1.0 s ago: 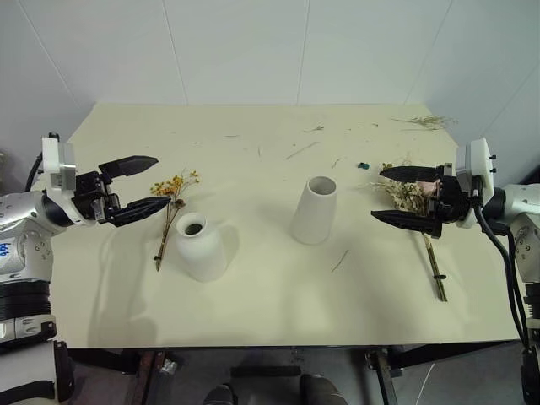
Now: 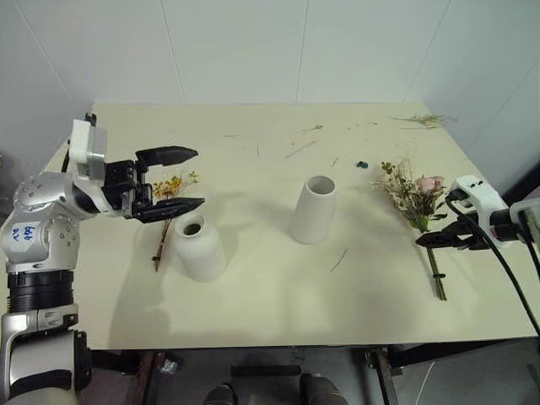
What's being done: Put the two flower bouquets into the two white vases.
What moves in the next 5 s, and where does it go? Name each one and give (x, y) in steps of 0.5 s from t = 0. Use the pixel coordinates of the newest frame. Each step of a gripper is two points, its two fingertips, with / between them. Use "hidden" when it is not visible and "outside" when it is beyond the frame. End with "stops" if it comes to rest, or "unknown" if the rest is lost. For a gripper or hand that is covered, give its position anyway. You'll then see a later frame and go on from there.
pink and white flower bouquet: (417, 209) (424, 150) (433, 75) (441, 7) (383, 52) (346, 93) (319, 123) (309, 136) (311, 138) (306, 141) (306, 141)
yellow flower bouquet: (172, 208) (172, 208) (172, 208) (172, 208) (172, 208) (172, 208) (173, 208) (175, 207) (203, 209) (211, 209) (211, 209)
left gripper: (198, 153)/(205, 200) (202, 156)/(209, 202) (203, 152)/(211, 198) (203, 148)/(212, 192) (199, 149)/(210, 192) (194, 147)/(207, 189) (182, 172)/(194, 203) (168, 217)/(175, 229) (180, 237)/(184, 243) (176, 224)/(181, 228) (186, 234)/(190, 241)
right gripper: (423, 235)/(415, 242) (416, 182)/(410, 188) (410, 115)/(404, 120) (406, 46)/(399, 51) (350, 110)/(344, 114) (336, 135)/(318, 150) (345, 152)/(329, 180) (357, 179)/(354, 221) (351, 196)/(351, 245) (347, 198)/(346, 247) (344, 195)/(342, 243)

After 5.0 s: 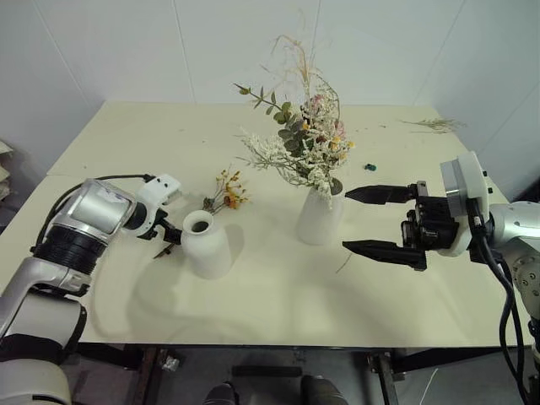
yellow flower bouquet: (211, 209) (211, 209) (198, 166) (184, 113) (168, 87) (179, 99) (193, 127) (215, 164) (217, 163) (219, 163) (201, 174)
left gripper: (186, 234)/(190, 241) (186, 235)/(188, 242) (182, 205)/(184, 208) (178, 165)/(181, 168) (182, 158)/(185, 161) (199, 175)/(202, 178) (204, 184)/(208, 191) (207, 189)/(212, 204) (214, 188)/(214, 207) (220, 186)/(216, 210) (202, 186)/(205, 210)
right gripper: (344, 195)/(342, 243) (344, 194)/(340, 245) (345, 191)/(339, 244) (345, 188)/(338, 243) (351, 185)/(339, 237) (352, 184)/(340, 233) (352, 186)/(340, 231) (353, 183)/(340, 229) (353, 180)/(339, 226) (352, 177)/(338, 223) (355, 176)/(340, 220)

